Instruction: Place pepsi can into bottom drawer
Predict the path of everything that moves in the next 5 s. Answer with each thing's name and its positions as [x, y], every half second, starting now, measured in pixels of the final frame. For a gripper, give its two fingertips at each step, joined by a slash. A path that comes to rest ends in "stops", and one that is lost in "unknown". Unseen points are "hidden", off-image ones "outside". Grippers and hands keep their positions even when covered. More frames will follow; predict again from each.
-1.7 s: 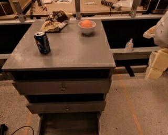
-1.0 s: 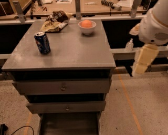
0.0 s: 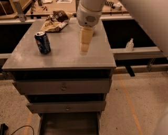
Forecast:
blue Pepsi can: [42, 43] [42, 43] [42, 43] [42, 43] [42, 42] [41, 42] [41, 42] [41, 41] [41, 40] [43, 40] [46, 39]
gripper with yellow fingers: [83, 54]/[80, 23] [73, 52]/[70, 23] [64, 49]/[62, 22] [56, 48]/[56, 24] [49, 49]/[49, 29] [42, 49]/[42, 34] [39, 49]/[40, 36] [38, 48]/[39, 35] [37, 47]/[38, 34] [36, 46]/[38, 33] [35, 45]/[38, 30]

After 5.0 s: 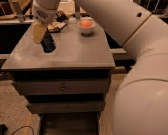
blue Pepsi can: [46, 39] [48, 53] [49, 67] [51, 83] [54, 94] [58, 99] [66, 104] [74, 112] [75, 116] [75, 118] [75, 119]
gripper with yellow fingers: [35, 45]/[38, 30] [36, 59]/[40, 44] [38, 73]/[42, 58] [40, 90]/[45, 75] [43, 100]/[49, 85] [48, 106]/[54, 90] [56, 113]/[64, 96] [65, 120]/[72, 105] [67, 123]/[74, 109] [67, 124]/[73, 111] [66, 125]/[73, 113]

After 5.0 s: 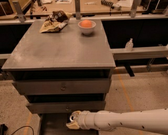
blue Pepsi can: [75, 119] [75, 121] [76, 122] [77, 123] hidden hidden hidden hidden hidden [89, 132] [89, 132]
gripper with yellow fingers: [66, 125]/[73, 113] [67, 125]/[73, 116] [68, 126]/[75, 117] [70, 127]/[76, 118] [69, 130]/[79, 117] [69, 133]/[82, 116] [70, 133]/[83, 115] [77, 127]/[83, 118] [81, 124]/[84, 121] [85, 124]/[86, 122] [87, 125]/[88, 123]

